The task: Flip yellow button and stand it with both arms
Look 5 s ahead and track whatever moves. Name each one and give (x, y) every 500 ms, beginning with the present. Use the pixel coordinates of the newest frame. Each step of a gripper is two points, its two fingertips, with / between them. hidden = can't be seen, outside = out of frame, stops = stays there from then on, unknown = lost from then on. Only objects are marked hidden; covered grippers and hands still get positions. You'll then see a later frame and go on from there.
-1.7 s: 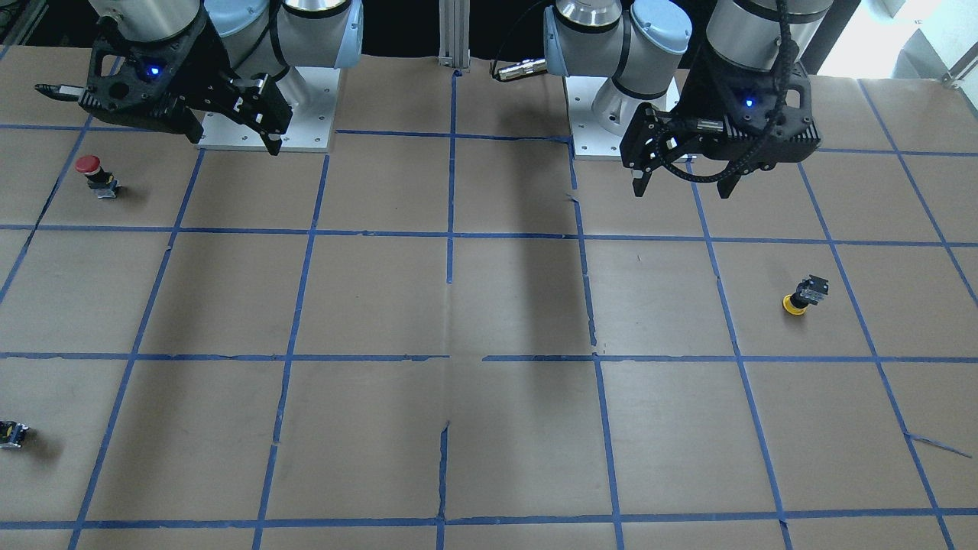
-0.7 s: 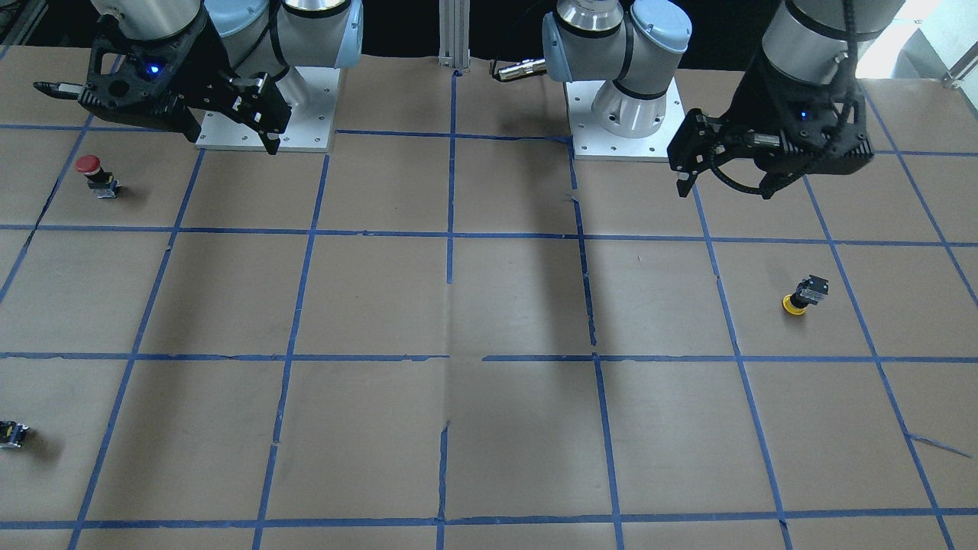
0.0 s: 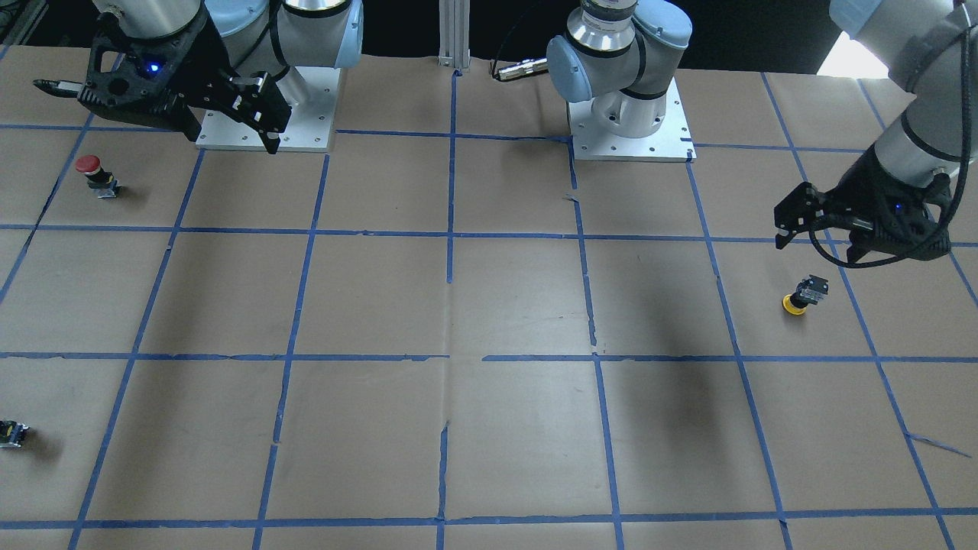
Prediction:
yellow push button: (805, 295) (805, 295) (805, 295) (805, 295) (805, 295) (805, 295) (805, 292) (805, 287) (719, 252) (606, 209) (511, 166)
robot's left gripper: (843, 256)/(778, 243) (860, 293)/(802, 273) (858, 304)/(806, 282) (846, 301)/(795, 280) (837, 300)/(789, 280) (830, 300)/(787, 283) (815, 298)/(792, 288) (823, 293)/(800, 285) (749, 265)/(729, 255) (624, 229)/(611, 211) (498, 161)/(492, 138)
robot's right gripper: (273, 151)/(202, 139) (270, 152)/(198, 141) (270, 149)/(197, 138) (270, 144)/(198, 134) (269, 146)/(197, 135) (269, 146)/(197, 135) (269, 145)/(197, 134) (270, 144)/(197, 134) (269, 138)/(196, 129) (262, 148)/(210, 128) (267, 165)/(235, 138)

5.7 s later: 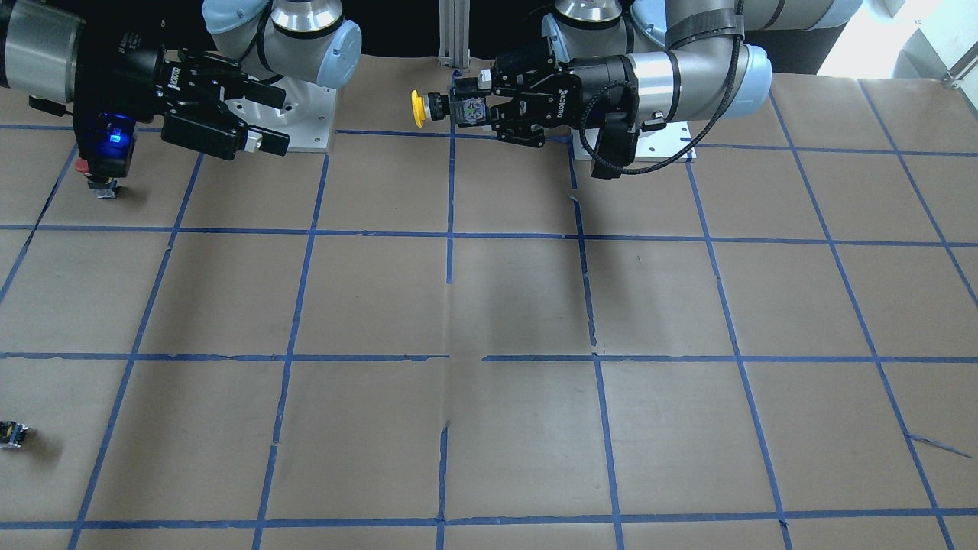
yellow push button: (449, 108) (437, 94) (432, 86) (431, 83) (431, 81) (431, 80) (431, 78) (430, 76) stops
robot's left gripper: (455, 116)/(453, 91) (441, 103)/(440, 77) (436, 94)/(434, 67) stops
robot's right gripper: (289, 145)/(286, 103) (324, 150)/(329, 100) (353, 145)/(357, 92) (364, 125)/(366, 71) (379, 109)/(379, 57) (392, 108)/(391, 56) (401, 107)/(399, 55) (406, 103)/(404, 58) (407, 94)/(405, 50) (412, 84)/(411, 59) (412, 83)/(410, 60)

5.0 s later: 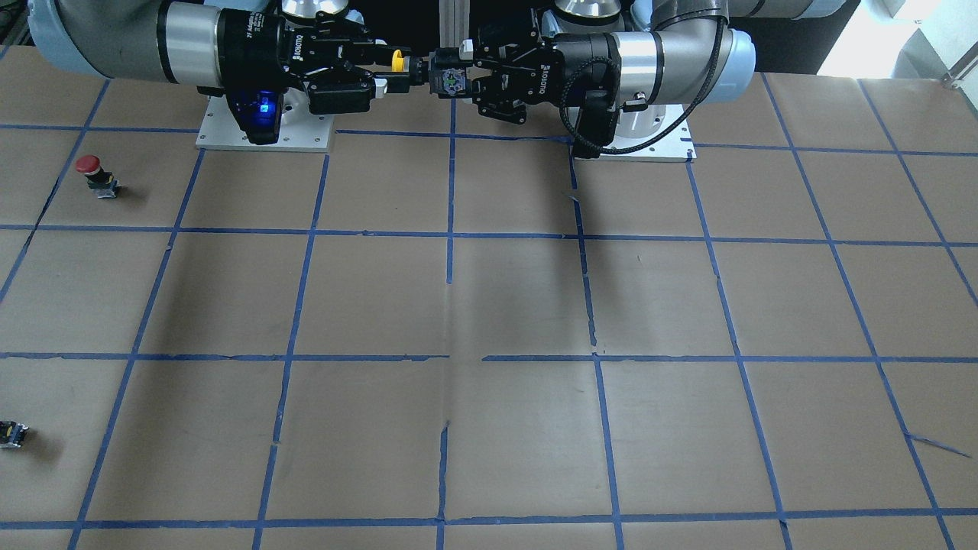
yellow push button: (429, 70) (404, 76) (376, 83) (294, 119) (219, 155) (145, 190) (85, 219) (61, 248) (37, 277) (33, 296) (39, 309)
robot's left gripper: (435, 88)/(433, 60) (448, 99)/(446, 43) (499, 141)/(488, 94) (617, 190)/(578, 165) (700, 213)/(635, 205) (701, 213)/(619, 203) (740, 215)/(661, 210) (746, 216)/(666, 215) (733, 222)/(654, 217) (733, 227)/(654, 222) (737, 228)/(658, 223)
robot's right gripper: (412, 83)/(410, 60) (409, 83)/(408, 61) (361, 94)/(361, 73) (288, 127)/(280, 110) (230, 164)/(217, 150) (147, 186)/(124, 184) (87, 214)/(58, 221) (39, 252)/(10, 268) (28, 277)/(3, 295) (47, 289)/(26, 309) (48, 299)/(28, 320)

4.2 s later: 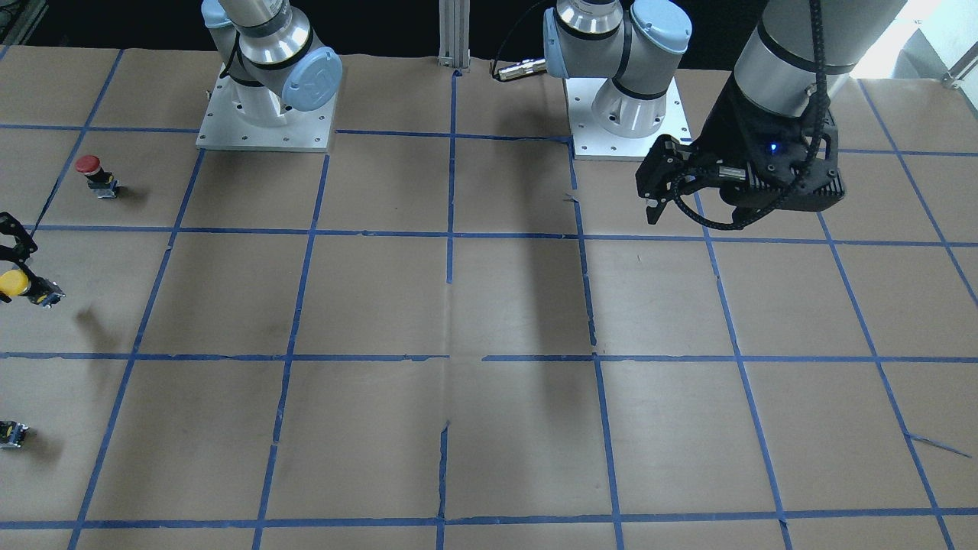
yellow push button: (29, 287) (35, 301) (41, 314) stops
robot's left gripper: (731, 223)/(653, 219) (734, 227)/(656, 222) (739, 229)/(660, 225) (740, 232)/(661, 228) (743, 231)/(663, 227) (747, 226)/(666, 223) (750, 224)/(669, 221) (751, 226)/(669, 222) (750, 227)/(669, 224) (729, 218)/(650, 215) (718, 197)/(640, 195)
robot's right gripper: (37, 280)/(13, 298) (48, 294)/(27, 314) (49, 301)/(29, 322) (51, 303)/(27, 328) (44, 272)/outside (60, 228)/outside (132, 205)/(66, 200) (216, 167)/(154, 153) (254, 134)/(187, 120) (270, 141)/(203, 129) (261, 147)/(193, 133)

